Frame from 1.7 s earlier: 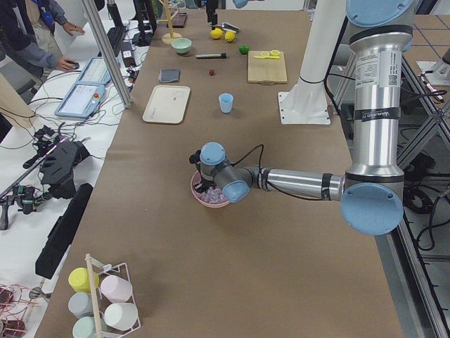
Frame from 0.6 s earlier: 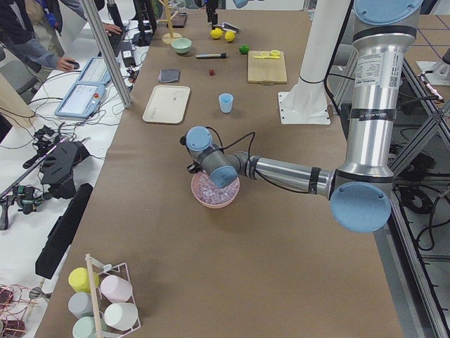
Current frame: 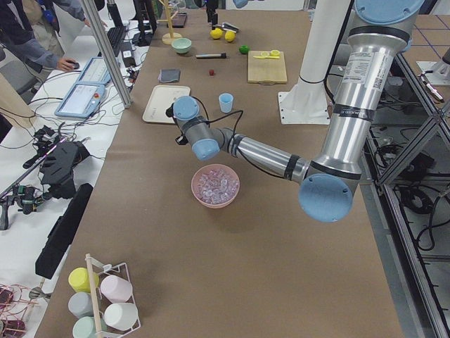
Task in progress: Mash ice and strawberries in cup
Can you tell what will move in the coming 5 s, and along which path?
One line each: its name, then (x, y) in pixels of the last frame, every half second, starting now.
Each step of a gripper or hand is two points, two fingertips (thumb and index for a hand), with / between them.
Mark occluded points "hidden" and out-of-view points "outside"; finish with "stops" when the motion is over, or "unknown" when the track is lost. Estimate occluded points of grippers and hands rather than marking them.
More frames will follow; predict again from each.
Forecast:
human hand on the left: (72, 61)/(77, 65) (67, 56)/(69, 61) (60, 52)/(60, 57) (39, 47)/(41, 54) (22, 56)/(24, 63) (14, 58)/(16, 64) (12, 53)/(15, 59) (15, 46)/(18, 53) (18, 39)/(20, 46) (13, 31)/(16, 38) (10, 25)/(13, 32)
human hand on the right: (98, 28)/(108, 27) (76, 21)/(83, 22) (56, 14)/(59, 18) (59, 25)/(63, 30) (58, 31)/(63, 36) (60, 35)/(68, 39) (66, 38)/(76, 39) (71, 37)/(81, 40) (75, 36)/(84, 41) stops
robot's left gripper: (189, 140)/(195, 136) (194, 114)/(199, 109) (206, 99)/(210, 95) (215, 94)/(219, 90) (220, 95)/(224, 91) (222, 97)/(226, 93) (220, 99)/(228, 90) (211, 102)/(222, 90) (193, 118)/(206, 107) (176, 143)/(191, 132) (161, 170)/(178, 156)
robot's right gripper: (211, 31)/(207, 24) (211, 31)/(207, 24) (211, 31)/(207, 24) (211, 31)/(206, 24) (211, 31)/(207, 24) (211, 31)/(207, 23) (211, 30)/(207, 23) (211, 30)/(207, 23) (211, 31)/(206, 24) (211, 37)/(206, 30) (209, 40)/(202, 33)

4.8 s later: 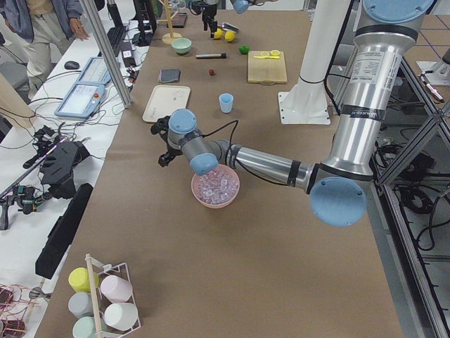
red strawberry: (212, 72) (212, 72) (212, 72) (212, 72) (212, 72) (212, 72) (212, 72) (210, 71) (207, 68) (204, 64) (203, 63)
human hand on the right: (75, 33)/(83, 40) (71, 35)/(80, 40) (66, 37)/(77, 41) (62, 36)/(73, 39) (58, 31)/(66, 35) (54, 26)/(59, 31) (52, 24)/(57, 29) (50, 26)/(55, 31) (40, 32)/(46, 37) (31, 38)/(36, 42) (31, 38)/(36, 42)
robot's left gripper: (166, 164)/(182, 151) (152, 179)/(171, 165) (146, 193)/(167, 178) (153, 204)/(174, 188) (156, 203)/(177, 187) (159, 202)/(180, 186) (160, 202)/(181, 187) (159, 203)/(181, 187) (159, 203)/(180, 187) (163, 205)/(184, 189) (168, 204)/(188, 187)
robot's right gripper: (210, 39)/(204, 32) (207, 42)/(201, 35) (200, 52)/(195, 44) (201, 61)/(197, 53) (205, 69)/(203, 61) (209, 75)/(207, 66) (210, 76)/(208, 69) (210, 76)/(209, 71) (209, 75)/(208, 71) (202, 68)/(201, 64) (200, 64)/(198, 62)

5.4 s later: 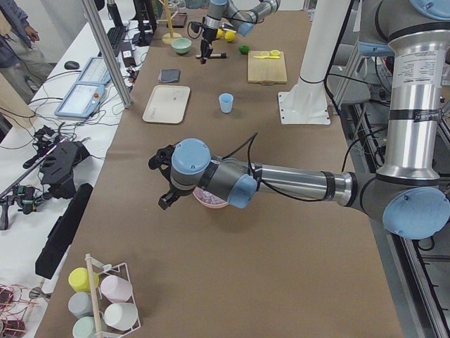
red strawberry: (202, 61) (211, 71) (219, 81) (224, 87) (225, 90) hidden hidden hidden hidden hidden hidden
human hand on the right: (32, 37)/(37, 41) (30, 38)/(36, 43) (29, 39)/(34, 44) (28, 40)/(33, 45) (27, 40)/(32, 45) (28, 39)/(33, 44) (29, 39)/(34, 43) (32, 37)/(37, 40) (38, 35)/(45, 36) (44, 32)/(51, 36) (50, 29)/(56, 34)
robot's left gripper: (168, 204)/(188, 187) (169, 205)/(189, 188) (169, 206)/(189, 189) (169, 208)/(189, 190) (169, 209)/(189, 191) (170, 209)/(190, 192) (172, 210)/(192, 193) (171, 209)/(190, 191) (169, 207)/(189, 189) (164, 202)/(184, 185) (160, 195)/(181, 179)
robot's right gripper: (203, 66)/(201, 64) (211, 76)/(208, 73) (219, 86)/(216, 83) (224, 92)/(221, 89) (224, 94)/(221, 91) (227, 96)/(220, 91) (222, 90)/(214, 84) (205, 66)/(199, 62) (194, 43)/(191, 39) (195, 40)/(194, 35) (200, 44)/(200, 37)

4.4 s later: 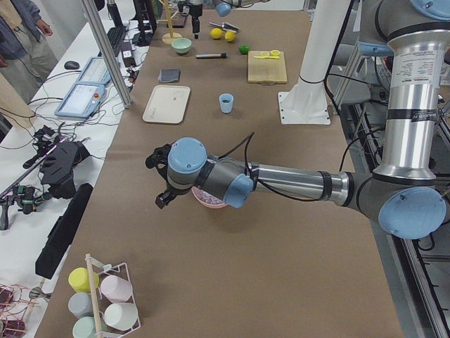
metal muddler with black tip: (211, 56) (211, 56) (211, 56) (211, 56) (211, 56) (211, 56) (211, 55) (209, 54) (208, 52) (205, 48) (199, 39)
human hand on the left: (4, 61)/(7, 66) (11, 54)/(13, 60) (17, 48)/(19, 54) (21, 45)/(23, 51) (18, 51)/(19, 57) (15, 57)/(16, 63) (15, 61)/(16, 67) (27, 55)/(29, 62) (39, 50)/(41, 56) (46, 47)/(47, 53) (44, 47)/(46, 54)
human hand on the right: (44, 32)/(50, 36) (49, 30)/(55, 34) (55, 27)/(61, 32) (58, 28)/(63, 33) (53, 37)/(58, 42) (49, 46)/(53, 51) (47, 52)/(52, 57) (60, 42)/(65, 46) (73, 32)/(79, 36) (80, 27)/(87, 30) (80, 29)/(88, 30)
robot's left gripper: (165, 202)/(185, 186) (160, 196)/(181, 180) (158, 192)/(180, 177) (158, 190)/(180, 176) (158, 192)/(180, 178) (157, 191)/(179, 177) (154, 191)/(177, 177) (154, 190)/(176, 176) (154, 190)/(177, 176) (154, 191)/(177, 177) (155, 195)/(177, 180)
robot's right gripper: (195, 40)/(193, 35) (200, 43)/(199, 36) (202, 50)/(201, 42) (203, 57)/(203, 49) (202, 59)/(201, 51) (202, 60)/(202, 52) (203, 60)/(203, 53) (203, 60)/(203, 54) (202, 57)/(201, 55) (194, 49)/(194, 47) (188, 40)/(188, 38)

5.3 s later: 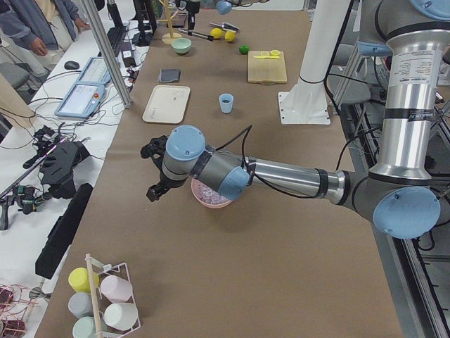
metal muddler with black tip: (196, 35) (193, 33) (190, 31) (187, 30) (192, 38) (198, 47) (206, 54) (213, 62) (215, 67) (216, 71) (217, 75)
human hand on the left: (44, 47)/(46, 54) (40, 49)/(42, 56) (36, 51)/(38, 57) (33, 53)/(35, 59) (39, 50)/(41, 57) stops
robot's left gripper: (157, 199)/(178, 184) (157, 209)/(178, 193) (157, 213)/(178, 196) (158, 218)/(178, 200) (159, 219)/(179, 201) (160, 225)/(179, 207) (161, 229)/(180, 210) (163, 232)/(181, 212) stops
robot's right gripper: (187, 35)/(186, 33) (182, 27)/(181, 26) (179, 27)/(178, 26) (179, 27)/(177, 25) (184, 34)/(183, 33) (196, 47)/(195, 46) (206, 54)/(204, 52) (209, 59)/(207, 57) (211, 62)/(209, 60) (211, 69)/(209, 67) (212, 73)/(211, 70)

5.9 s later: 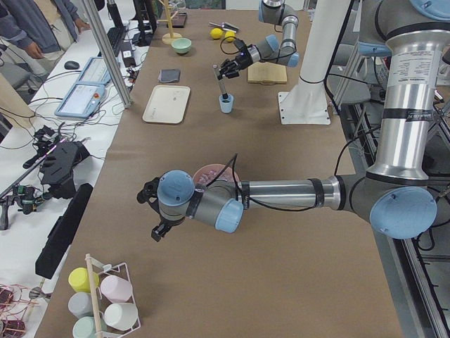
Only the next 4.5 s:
robot's right gripper: (215, 81)/(213, 78) (216, 83)/(214, 80) (215, 80)/(213, 77) (211, 71)/(209, 68) (211, 73)/(209, 71) (215, 79)/(213, 76) (218, 82)/(216, 80) (218, 84)/(216, 81) (217, 84)/(215, 82) (215, 83)/(212, 80)

